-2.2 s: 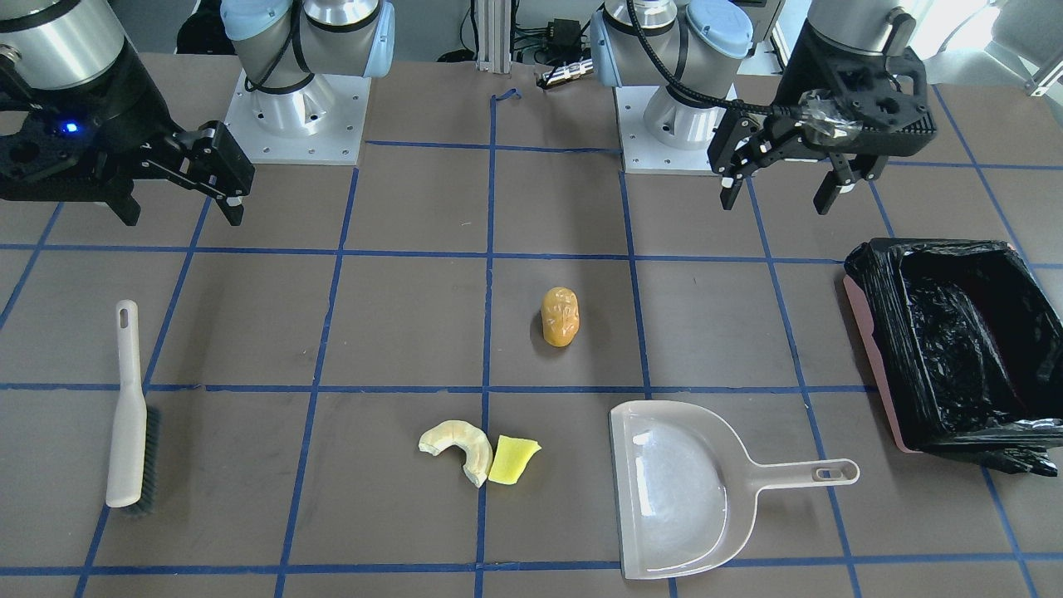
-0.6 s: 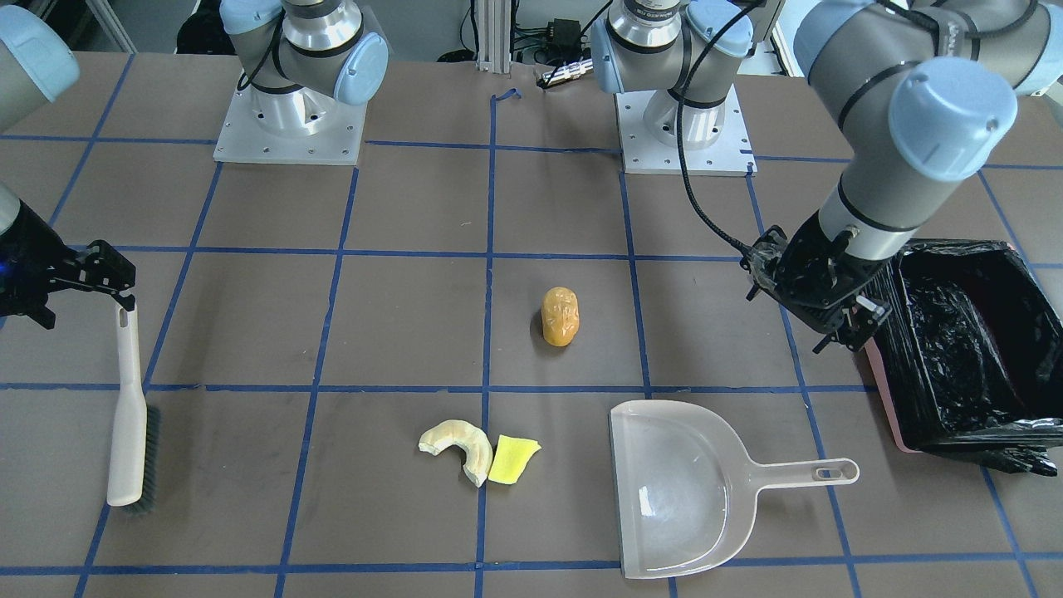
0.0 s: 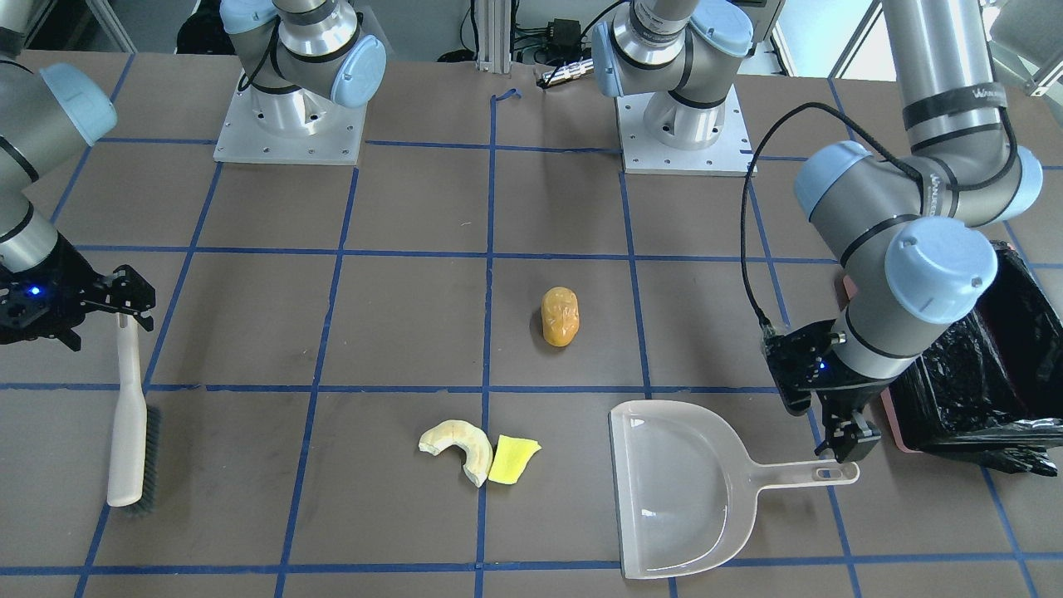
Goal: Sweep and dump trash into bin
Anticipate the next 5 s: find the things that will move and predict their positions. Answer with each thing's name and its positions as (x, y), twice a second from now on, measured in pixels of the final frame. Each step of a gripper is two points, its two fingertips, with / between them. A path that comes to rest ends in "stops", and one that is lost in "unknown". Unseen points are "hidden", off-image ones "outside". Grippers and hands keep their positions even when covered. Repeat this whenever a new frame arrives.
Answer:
white hand brush: (130, 424) (130, 424) (130, 424) (130, 424) (129, 424) (140, 423) (245, 414) (300, 419) (343, 427) (381, 432) (411, 432)
robot's left gripper: (819, 447)/(790, 384) (807, 487)/(785, 426) (806, 495)/(791, 445) (802, 485)/(794, 462) (805, 486)/(798, 463) (800, 484)/(794, 461) stops
robot's right gripper: (149, 328)/(80, 345) (157, 338)/(99, 356) (157, 342)/(105, 358) (153, 346)/(117, 357) (143, 350)/(124, 355) (153, 340)/(133, 344) (265, 325)/(245, 326) (366, 342)/(347, 342) (386, 348)/(368, 346) (408, 346)/(390, 345) (432, 347)/(414, 346)

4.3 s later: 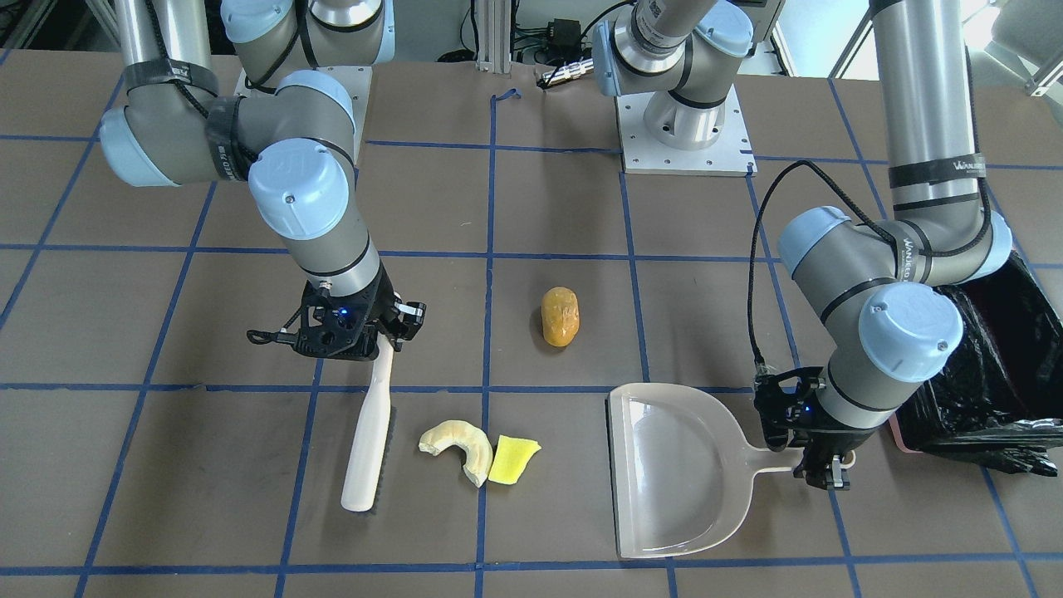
white hand brush: (370, 432) (401, 432) (432, 432) (474, 439) (517, 446) (545, 454) (577, 462) (605, 454) (628, 435) (622, 409) (560, 371)
pale pink dustpan: (693, 468) (693, 471) (694, 473) (694, 473) (694, 473) (694, 473) (694, 473) (695, 473) (695, 473) (691, 459) (676, 416)
pale curved food piece: (460, 447) (466, 449) (473, 453) (512, 471) (551, 490) (581, 499) (609, 510) (635, 509) (659, 499) (669, 477) (655, 435)
yellow sponge piece: (513, 460) (515, 462) (518, 465) (555, 494) (591, 524) (612, 542) (633, 552) (652, 549) (669, 540) (674, 518) (658, 471)
robot's left gripper: (798, 476)/(793, 453) (801, 476)/(795, 453) (799, 476)/(794, 454) (800, 476)/(794, 454) (799, 476)/(793, 453) (799, 476)/(793, 453) (799, 476)/(793, 453) (800, 476)/(794, 453) (801, 476)/(795, 453) (801, 475)/(795, 453) (793, 454)/(788, 432)
robot's right gripper: (399, 346)/(381, 345) (423, 346)/(406, 345) (456, 349)/(439, 348) (493, 351)/(477, 350) (541, 362)/(524, 361) (572, 368)/(555, 367) (596, 375)/(579, 374) (635, 375)/(617, 374) (669, 349)/(651, 347) (650, 326)/(631, 325) (579, 295)/(560, 292)

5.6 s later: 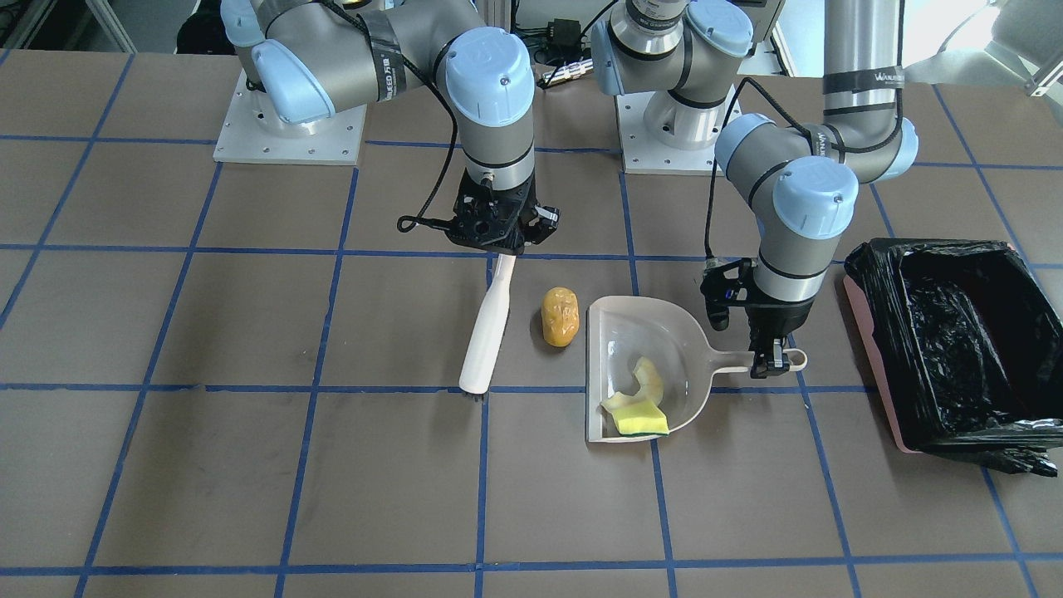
white hand brush: (488, 326) (506, 313) (523, 301) (542, 293) (568, 301) (590, 289) (611, 276) (590, 291) (562, 311) (460, 346) (312, 390)
pale pink dustpan: (659, 365) (660, 352) (661, 339) (661, 329) (661, 329) (663, 331) (664, 334) (668, 336) (673, 338) (743, 322) (853, 294)
orange-brown potato: (560, 317) (562, 317) (563, 317) (571, 320) (600, 332) (619, 331) (638, 331) (646, 331) (651, 332) (727, 313) (848, 281)
pale curved food piece: (638, 385) (638, 372) (639, 359) (640, 349) (640, 349) (648, 352) (655, 355) (661, 357) (666, 360) (741, 344) (860, 317)
yellow sponge piece: (640, 417) (640, 403) (640, 388) (640, 377) (640, 377) (641, 380) (643, 382) (650, 384) (658, 386) (746, 369) (884, 341)
robot's left gripper: (756, 379)/(753, 361) (754, 345)/(752, 328) (753, 336)/(750, 319) (753, 336)/(751, 319) (754, 337)/(752, 320) (755, 337)/(753, 320) (757, 339)/(755, 322) (760, 346)/(757, 329) (766, 350)/(762, 333) (800, 351)/(793, 333) (940, 323)/(922, 305)
robot's right gripper: (523, 250)/(505, 247) (531, 221)/(514, 218) (554, 209)/(538, 207) (564, 227)/(548, 225) (595, 235)/(580, 233) (631, 226)/(615, 224) (641, 213)/(625, 211) (629, 218)/(613, 216) (592, 241)/(576, 239) (514, 257)/(496, 255) (354, 311)/(335, 309)

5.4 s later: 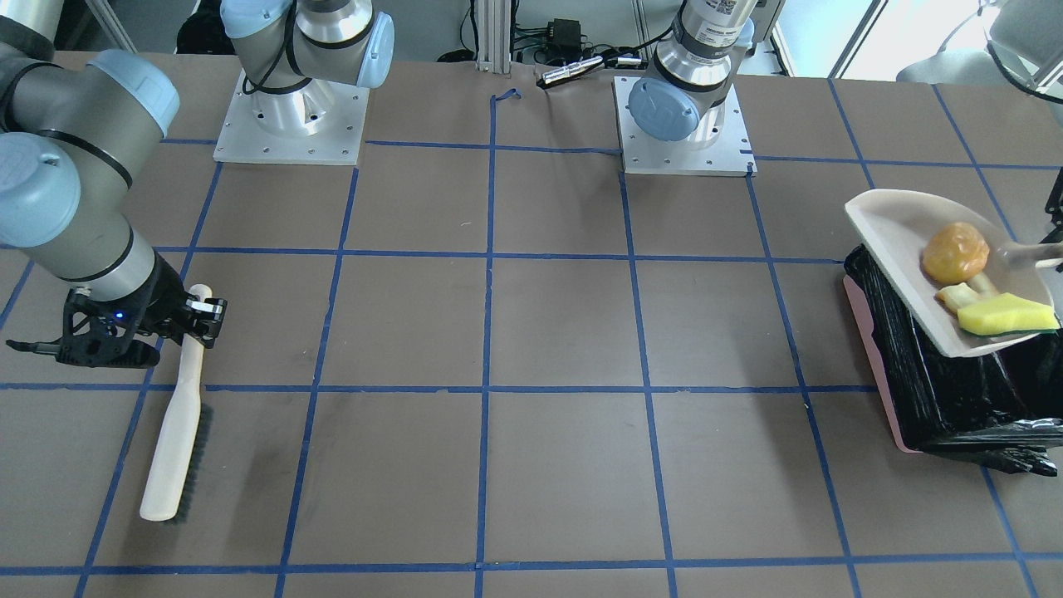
white hand brush: (179, 429) (144, 435) (122, 439) (129, 439) (129, 437) (128, 433) (134, 424) (140, 415) stops
pale pink dustpan: (952, 269) (1014, 247) (1057, 231) (1059, 226) (1054, 296) (1015, 386) (891, 415) (768, 444) (719, 463) (687, 476) (690, 479)
orange-brown potato: (955, 252) (1018, 224) (1034, 226) (949, 291) (919, 314) (919, 314) hidden hidden hidden hidden hidden
pale curved food piece: (967, 292) (1023, 266) (1044, 267) (992, 326) (973, 347) (973, 347) hidden hidden hidden hidden (973, 347)
yellow sponge piece: (1007, 316) hidden hidden (972, 372) (972, 372) (972, 372) hidden hidden hidden hidden (972, 372)
robot's left gripper: (1059, 274)/(1040, 257) outside outside outside outside outside outside/(1061, 427) (898, 462)/(885, 439) (841, 475)/(833, 451) (789, 488)/(783, 465) (798, 486)/(793, 462)
robot's right gripper: (213, 343)/(193, 342) (144, 356)/(123, 355) (156, 358)/(136, 357) (160, 359)/(140, 359) (155, 357)/(136, 357) (156, 356)/(134, 356) (162, 355)/(128, 355) (165, 355)/(126, 355) (173, 352)/(131, 352) (181, 350)/(139, 350) (160, 356)/(108, 356)

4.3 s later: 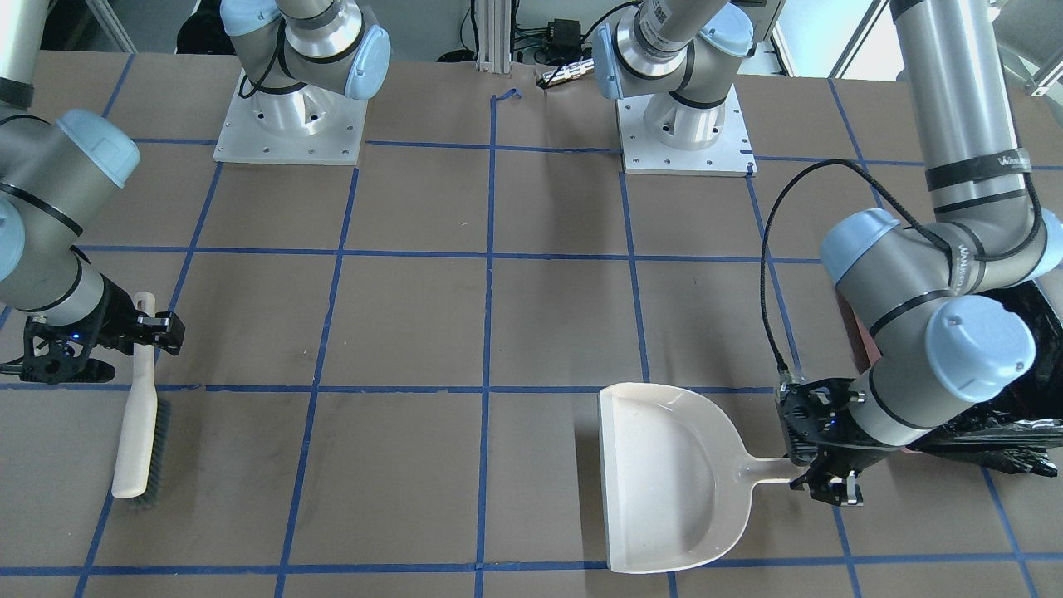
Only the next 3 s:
robot's left gripper: (796, 487)/(790, 463) (797, 486)/(791, 463) (796, 485)/(790, 461) (784, 489)/(769, 438) (765, 427)/(738, 377) (758, 291)/(708, 253) (749, 235)/(672, 220)
robot's right gripper: (178, 350)/(135, 350) (175, 353)/(129, 353) (129, 337)/(57, 339) (153, 278)/(60, 283) (272, 232)/(178, 236) (283, 213)/(189, 214) (285, 203)/(192, 205)

